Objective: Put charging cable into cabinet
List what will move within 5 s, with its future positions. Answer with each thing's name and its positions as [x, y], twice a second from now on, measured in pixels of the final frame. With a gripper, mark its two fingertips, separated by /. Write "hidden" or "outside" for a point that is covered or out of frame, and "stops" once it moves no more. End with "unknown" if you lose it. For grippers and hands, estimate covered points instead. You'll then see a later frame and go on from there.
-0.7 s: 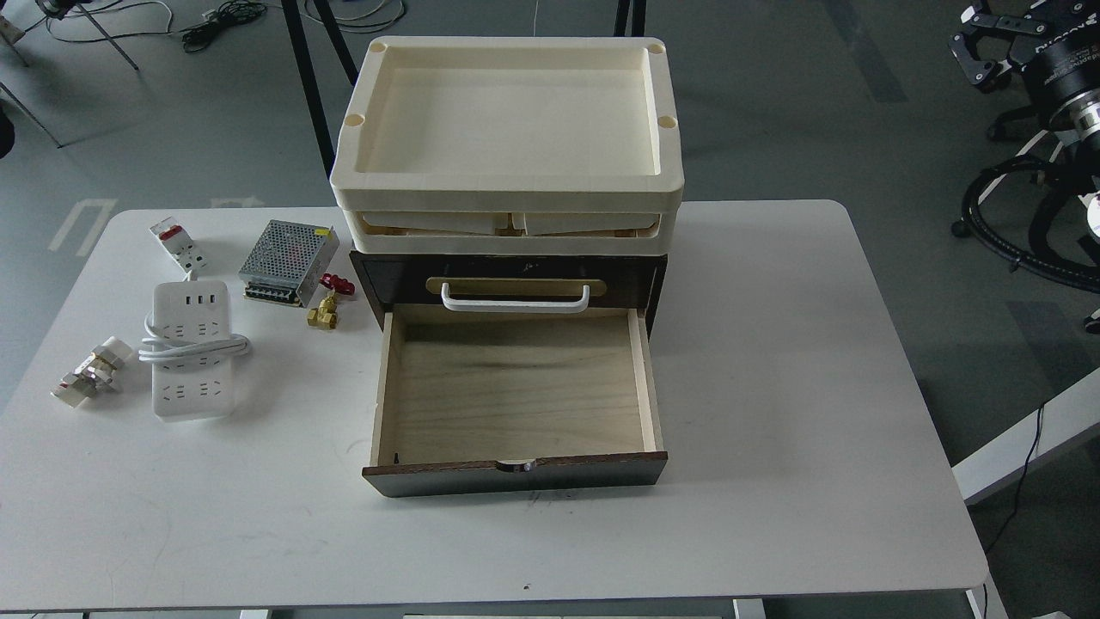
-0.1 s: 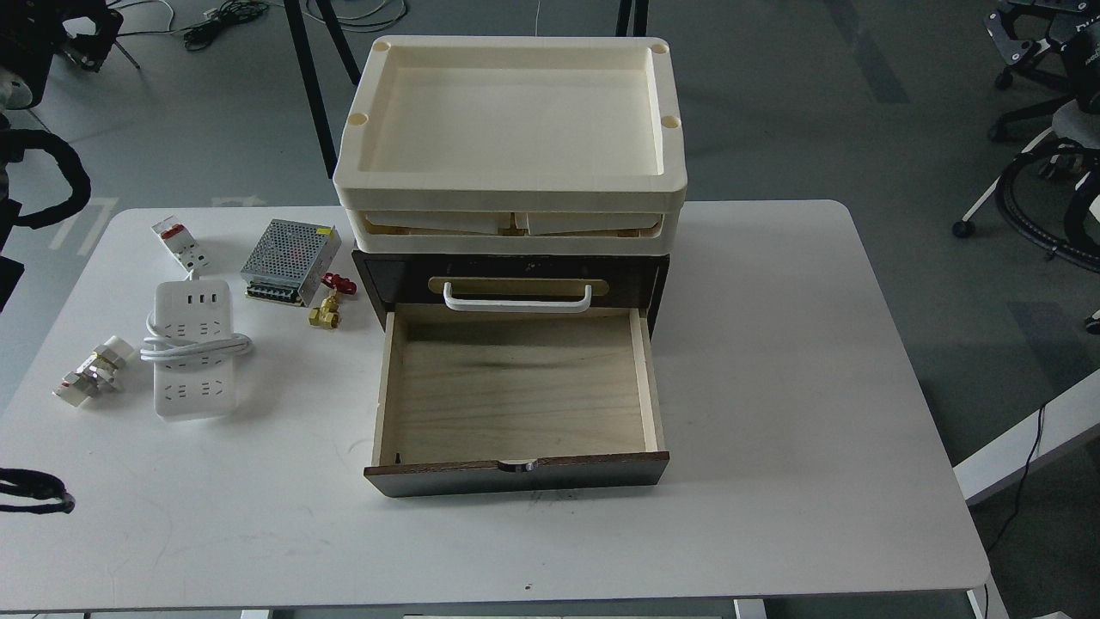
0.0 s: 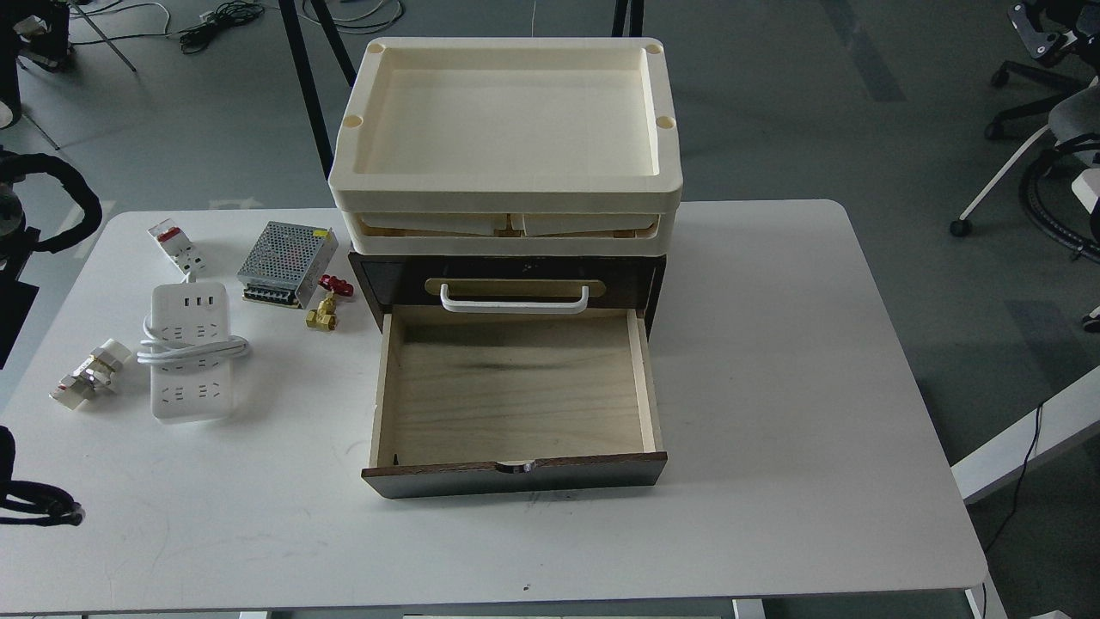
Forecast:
robot's left gripper: outside outside outside [200, 314]/[140, 268] [225, 330]/[171, 286] [238, 354]/[186, 316] [243, 347]/[192, 311] [230, 361]/[187, 327] [220, 354]/[189, 329] [218, 346]/[192, 324] [209, 334]/[209, 334]

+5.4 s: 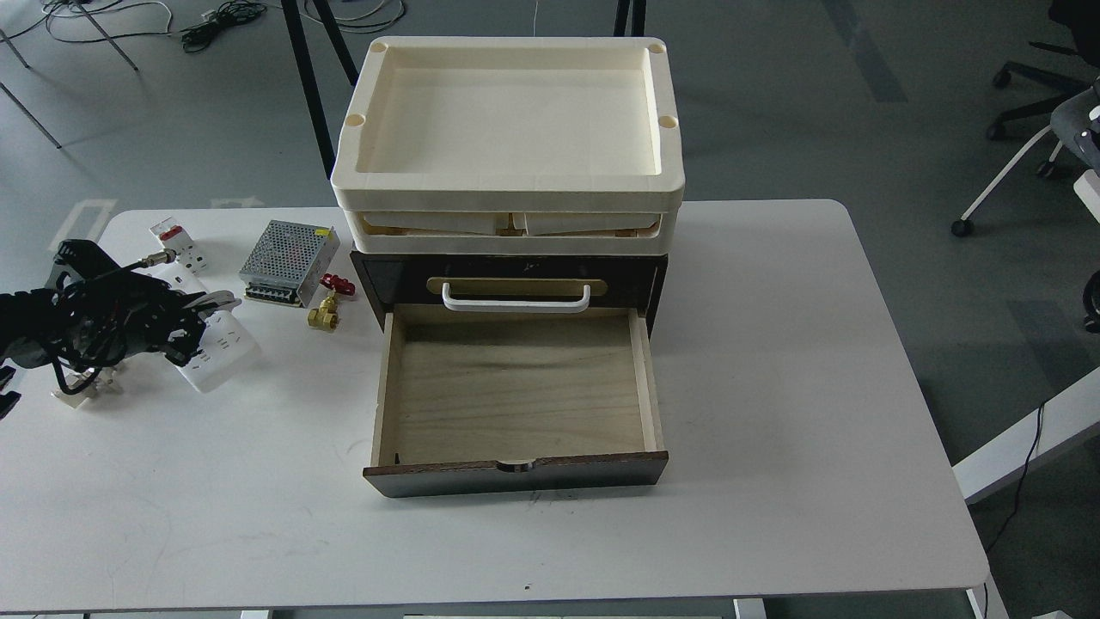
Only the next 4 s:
white power strip with wrapped cable: [198, 325] [168, 291] [284, 363] [424, 363] [472, 359] [454, 363] [481, 385] [529, 399] [547, 395]
robot's left gripper: [203, 297]/[203, 297] [123, 226]/[123, 226] [261, 308]/[261, 308] [454, 315]/[454, 315] [454, 329]/[454, 329] [435, 323]/[435, 323] [440, 337]/[432, 343] [414, 265]/[409, 307] [77, 156]/[120, 216]

